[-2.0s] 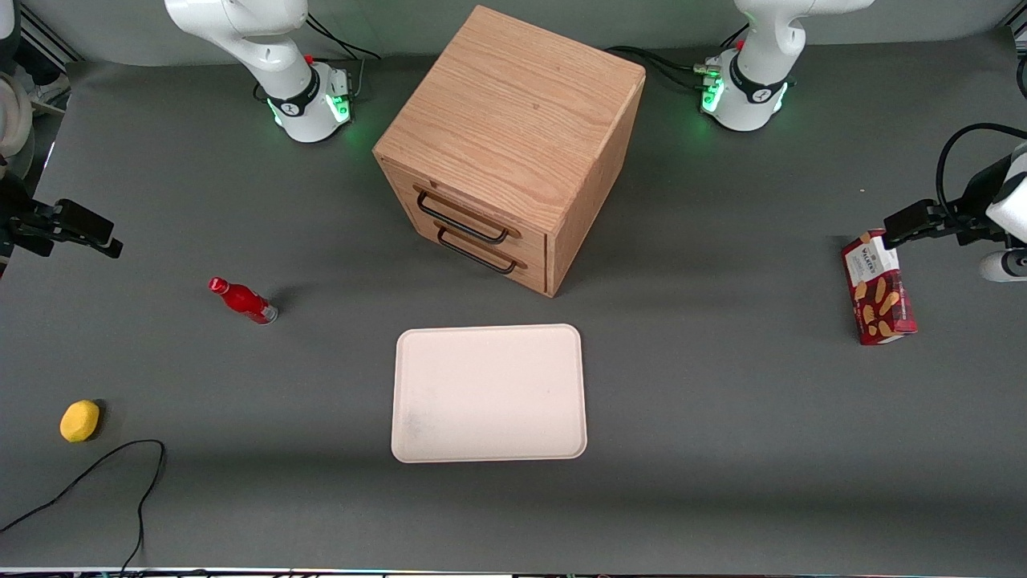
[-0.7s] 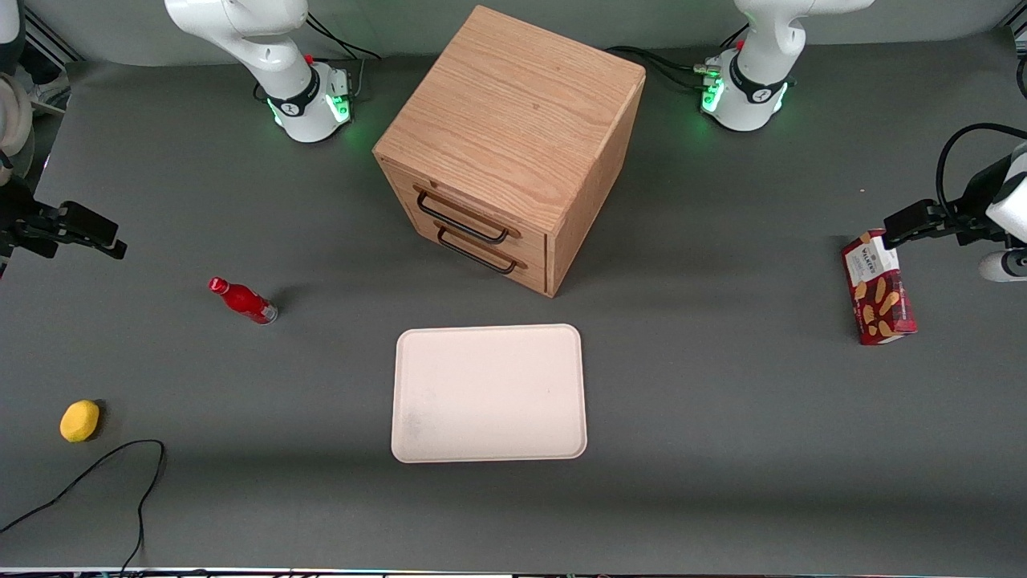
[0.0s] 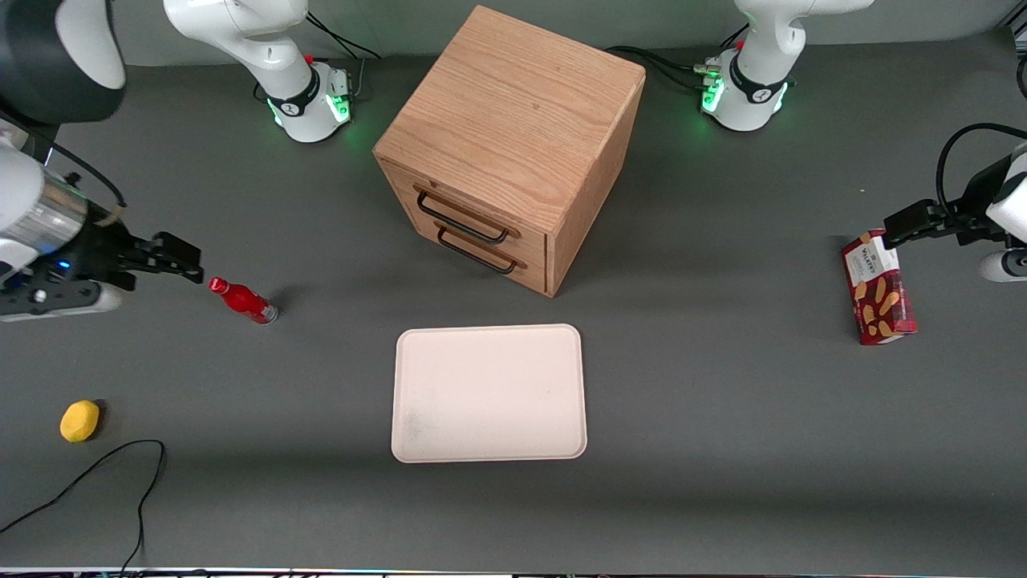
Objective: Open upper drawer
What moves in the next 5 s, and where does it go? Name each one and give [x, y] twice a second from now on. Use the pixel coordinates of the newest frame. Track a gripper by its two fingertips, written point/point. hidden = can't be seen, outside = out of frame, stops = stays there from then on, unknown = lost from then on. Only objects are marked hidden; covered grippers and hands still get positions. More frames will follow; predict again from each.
gripper: [137, 284]/[199, 278] [203, 296]/[266, 282] [265, 289]/[324, 260] [323, 285]/[371, 245] [365, 283]/[402, 236] [391, 271]/[425, 223] [400, 265]/[432, 217] [403, 257]/[435, 208] [412, 248]/[442, 199] stops

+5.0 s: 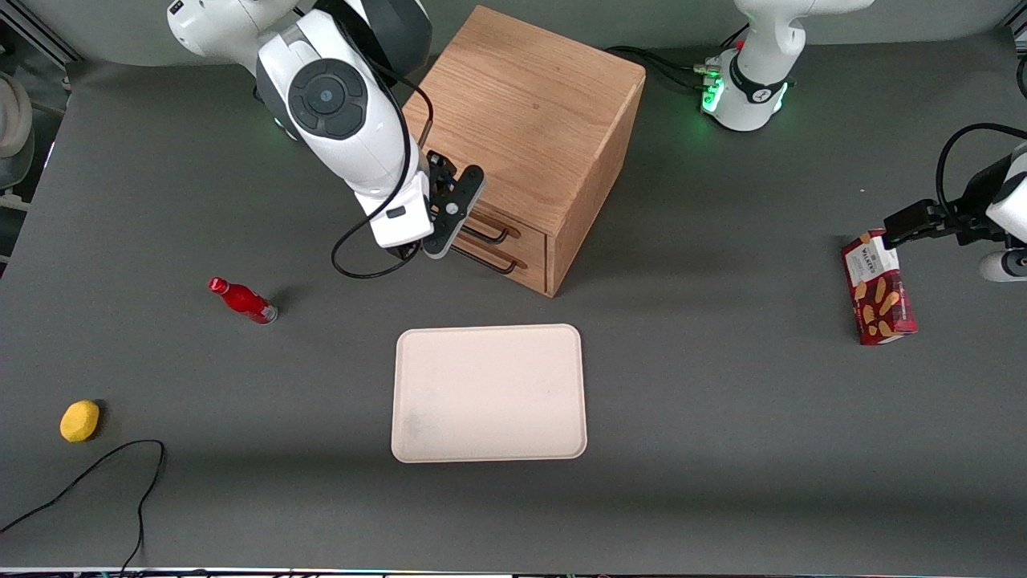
gripper: [418, 245]/[446, 197] [421, 254]/[449, 208] [422, 259]/[450, 214] [426, 264]/[453, 220] [429, 263]/[455, 219] [431, 265]/[456, 221] [432, 269]/[458, 226] [433, 270]/[458, 227] [433, 272]/[459, 229] [433, 274]/[459, 231] [427, 281]/[454, 239]

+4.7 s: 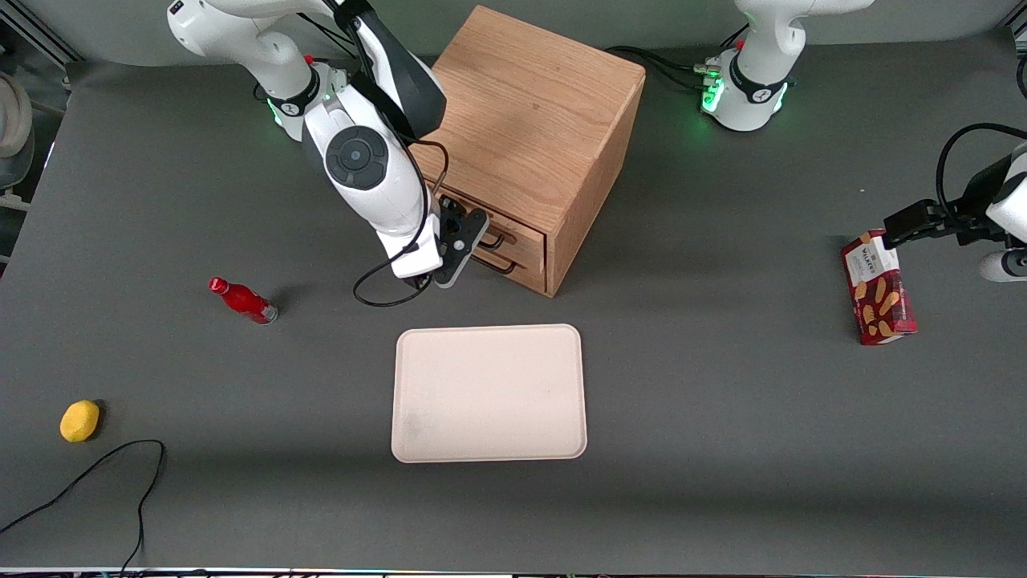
wooden upper drawer with black handle: [493, 162] [489, 170] [484, 179] [479, 189] [472, 201] [465, 212] [459, 223] [453, 234] [450, 240] [446, 248] [444, 250]
gripper: [431, 277]/[457, 235] [425, 284]/[452, 242] [419, 294]/[446, 251] [412, 308]/[439, 265] [407, 318]/[435, 275] [396, 333]/[425, 290] [389, 342]/[419, 299] [376, 352]/[408, 309] [372, 360]/[403, 316] [366, 368]/[397, 324] [368, 372]/[399, 328]

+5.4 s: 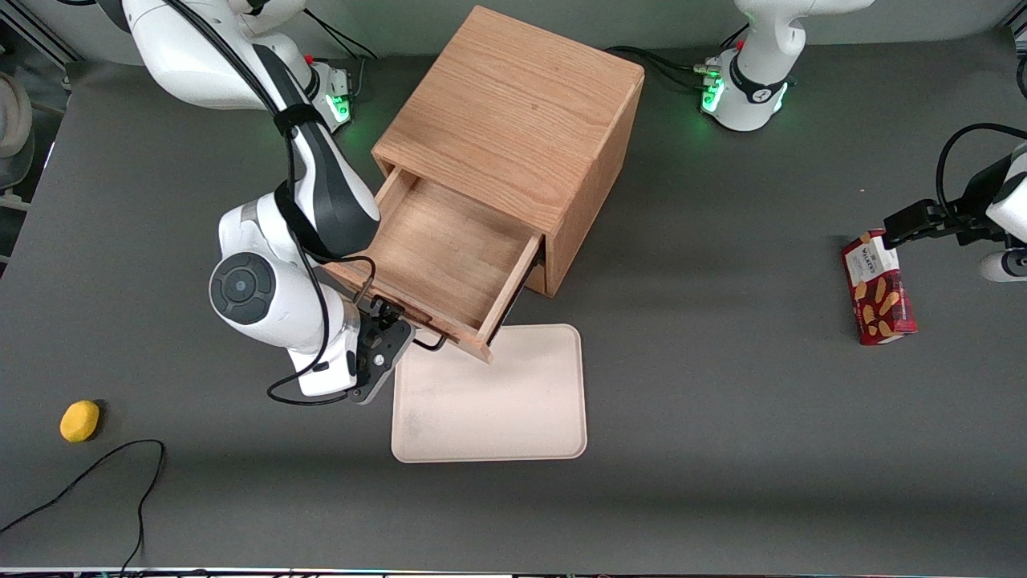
wooden upper drawer with black handle: [443, 252] [437, 262] [436, 265] [433, 271] stops
gripper: [368, 374]/[398, 330] [351, 383]/[384, 339] [349, 385]/[383, 341] [348, 393]/[382, 350] [344, 397]/[378, 354] [343, 399]/[377, 356] [333, 396]/[369, 352] [309, 376]/[351, 331] [269, 347]/[321, 304] [223, 300]/[286, 272] [152, 261]/[216, 248]

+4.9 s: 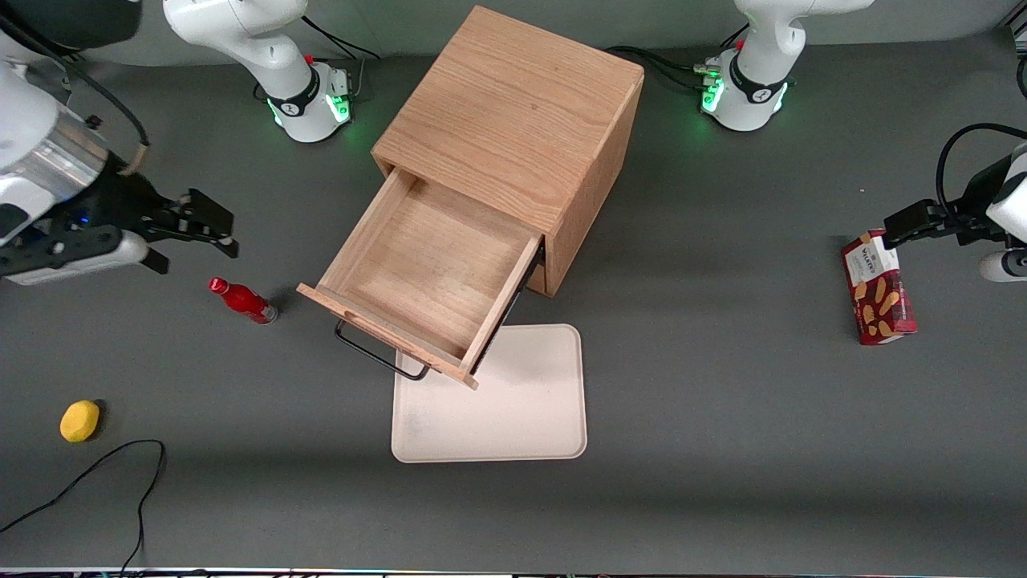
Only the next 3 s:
gripper: [171, 268]/[235, 253] [116, 244]/[177, 236] [83, 249]/[142, 248] [69, 251]/[126, 253] [69, 253]/[127, 253] [63, 254]/[122, 255] [55, 255]/[118, 254]

